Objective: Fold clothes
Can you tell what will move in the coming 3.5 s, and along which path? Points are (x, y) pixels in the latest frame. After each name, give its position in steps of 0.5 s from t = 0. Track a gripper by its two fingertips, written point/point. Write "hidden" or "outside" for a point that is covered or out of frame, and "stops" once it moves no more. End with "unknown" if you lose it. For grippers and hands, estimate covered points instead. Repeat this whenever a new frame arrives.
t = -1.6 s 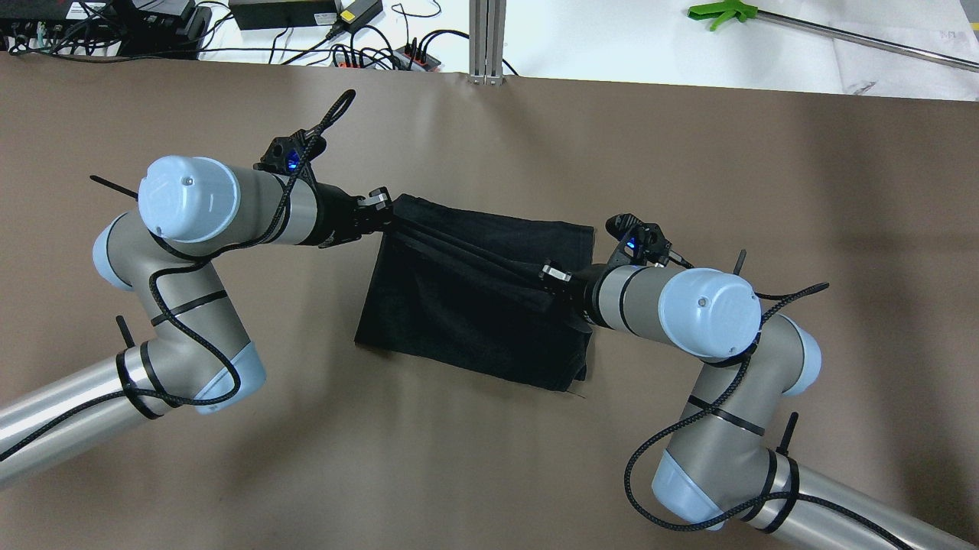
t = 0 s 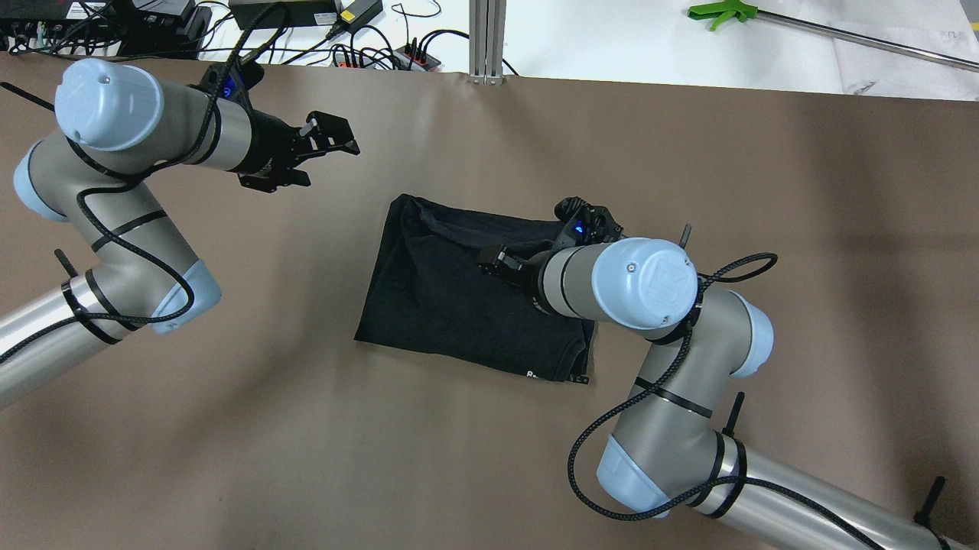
robot's left gripper: (313, 179)/(357, 150) (280, 159)/(327, 134) (277, 159)/(325, 134) (275, 163)/(322, 139) (259, 148)/(306, 123) (132, 68)/(190, 57) outside/(72, 54) outside
robot's right gripper: (488, 267)/(535, 296) (463, 292)/(513, 309) (476, 280)/(525, 288) (528, 213)/(576, 215) (585, 156)/(635, 154) (742, 137)/(798, 124) (956, 168)/outside outside

